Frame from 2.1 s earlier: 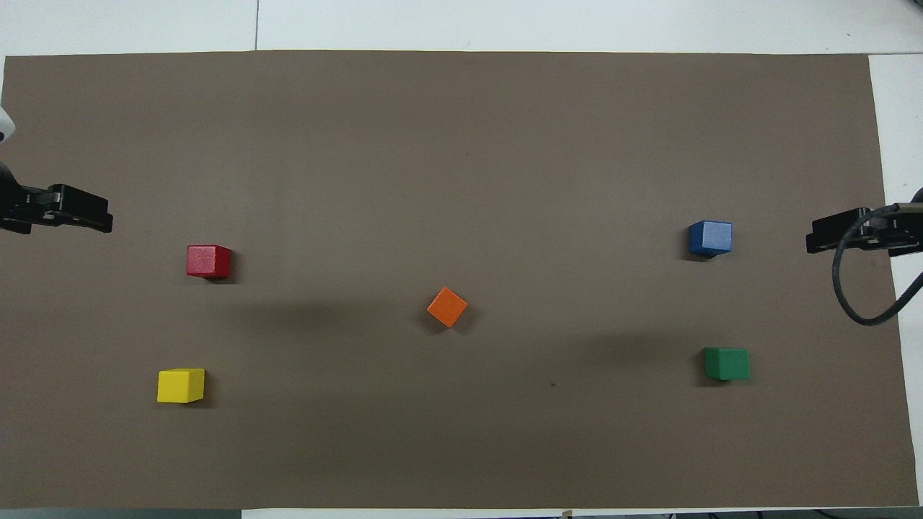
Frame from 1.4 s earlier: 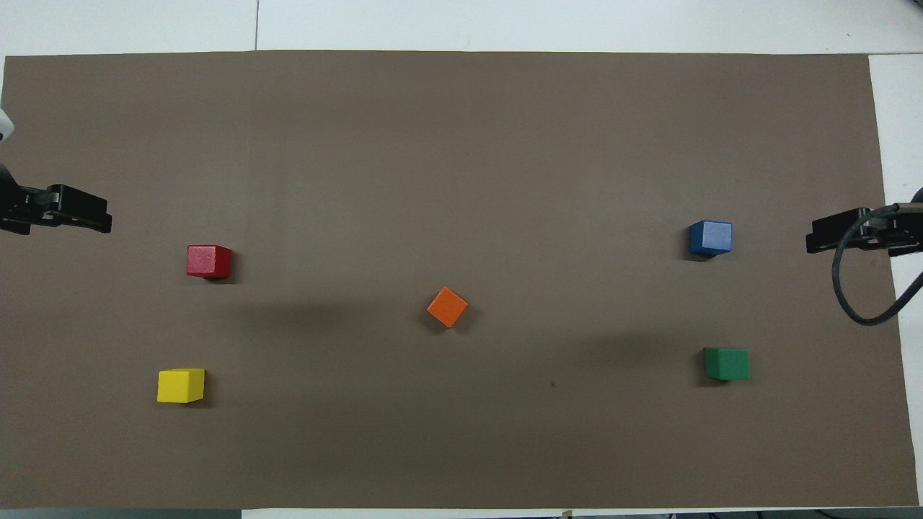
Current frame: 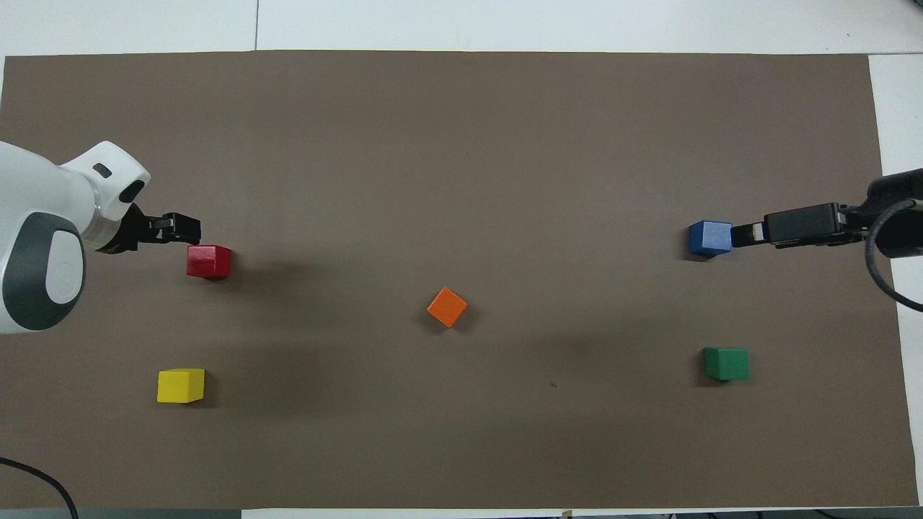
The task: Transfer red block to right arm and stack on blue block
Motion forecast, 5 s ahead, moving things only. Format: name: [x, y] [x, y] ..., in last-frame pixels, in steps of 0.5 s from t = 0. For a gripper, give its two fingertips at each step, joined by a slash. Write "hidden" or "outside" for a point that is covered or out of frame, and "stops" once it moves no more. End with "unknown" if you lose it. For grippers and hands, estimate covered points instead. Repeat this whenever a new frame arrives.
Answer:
red block: [209, 261] [209, 261] [209, 261] [213, 260] [215, 255] [264, 241] [323, 234] [414, 227] [462, 255] [461, 291] [468, 309]
robot's left gripper: [191, 235]/[133, 241] [218, 250]/[165, 256] [241, 260]/[190, 264] [235, 262]/[206, 264] [233, 237]/[205, 252] [304, 223]/[291, 257] [358, 214]/[356, 254] [437, 208]/[443, 248] [484, 251]/[489, 292] [478, 272]/[487, 313] [493, 306]/[506, 346]
robot's right gripper: [776, 239]/[735, 238] [683, 230]/[675, 224] [617, 257]/[640, 254] [593, 266]/[633, 263] [545, 275]/[587, 272] [523, 280]/[567, 277] [504, 294]/[547, 292] [488, 304]/[530, 300] [476, 315]/[515, 310] stops

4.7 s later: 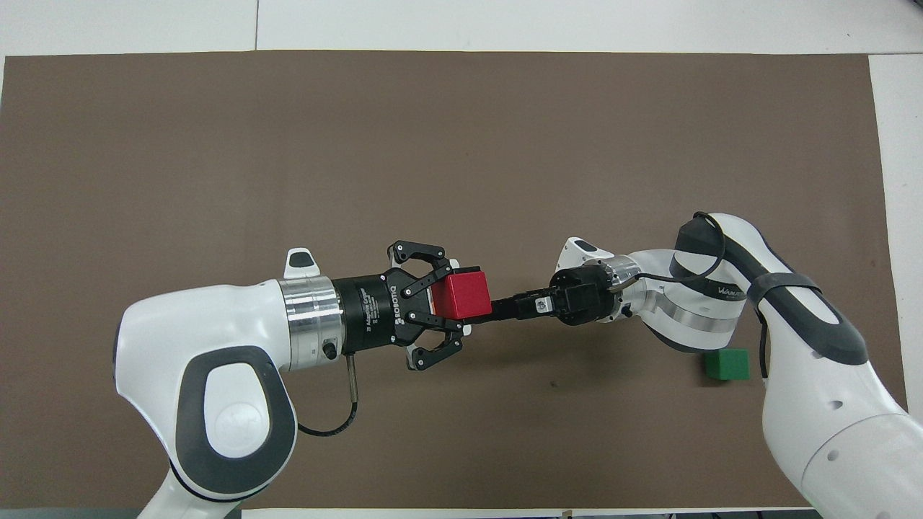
red block: [461, 294] [470, 316] [477, 333] stops
robot's right gripper: [476, 315]/[514, 310] [476, 313]/[513, 308] [465, 311]/[500, 307] [444, 313]/[476, 309] [444, 313]/[476, 309] [445, 318]/[479, 315] [447, 324]/[480, 324] [447, 328]/[479, 329] [448, 329]/[469, 329] stops

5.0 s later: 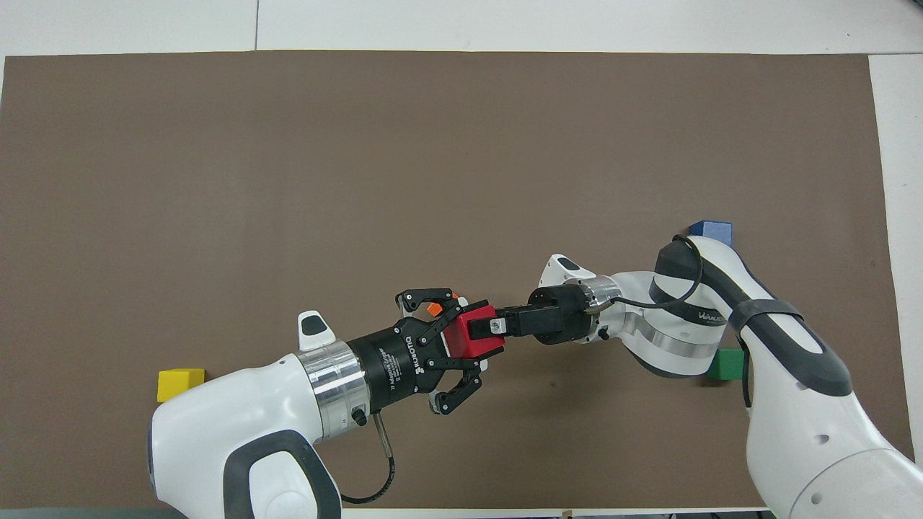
red block: [473, 332] [473, 328] [473, 325] [493, 271] [559, 229] [669, 217] [728, 222] [731, 219] [726, 224] stops
robot's left gripper: [485, 303]/[499, 343] [467, 284]/[492, 353] [437, 269]/[462, 337] [390, 271]/[412, 336] [316, 263]/[322, 326] [264, 223]/[242, 278] [201, 209]/[145, 234] [142, 234]/[69, 249] [138, 246]/[62, 259] [121, 248]/[49, 267] [123, 243]/[49, 260]
robot's right gripper: [449, 329]/[469, 329] [451, 327]/[471, 327] [451, 314]/[469, 313] [477, 264]/[487, 257] [577, 217]/[572, 203] [674, 214]/[649, 206] [742, 223]/[711, 217] [737, 214]/[707, 208] [733, 222]/[704, 216] [733, 228]/[704, 223] [733, 231]/[704, 227]

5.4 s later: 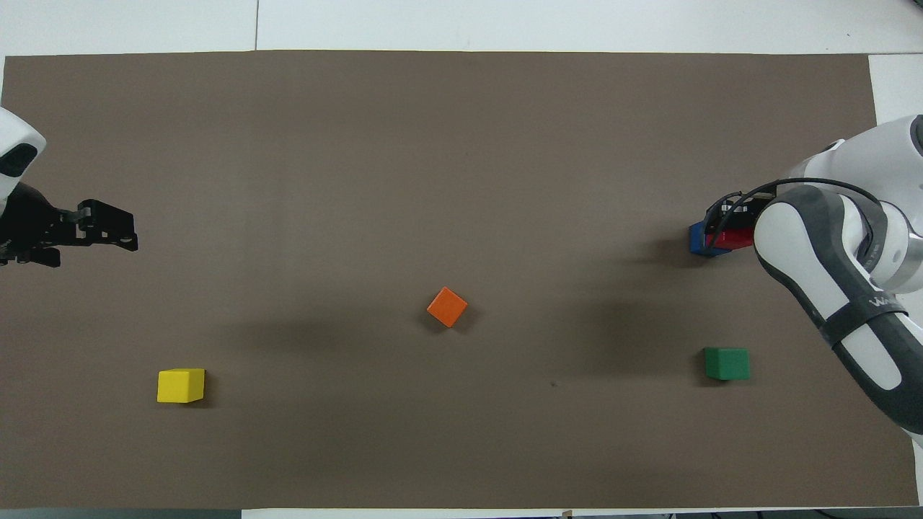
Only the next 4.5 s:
robot's right gripper: [738, 231]/[709, 227] [738, 231]/[709, 227] [747, 233]/[702, 227] [750, 229]/[701, 222] [770, 205]/[717, 199] [832, 199]/[767, 194] [900, 225]/[823, 223] [896, 225]/[818, 223] [891, 229]/[815, 227] [887, 244]/[812, 242]

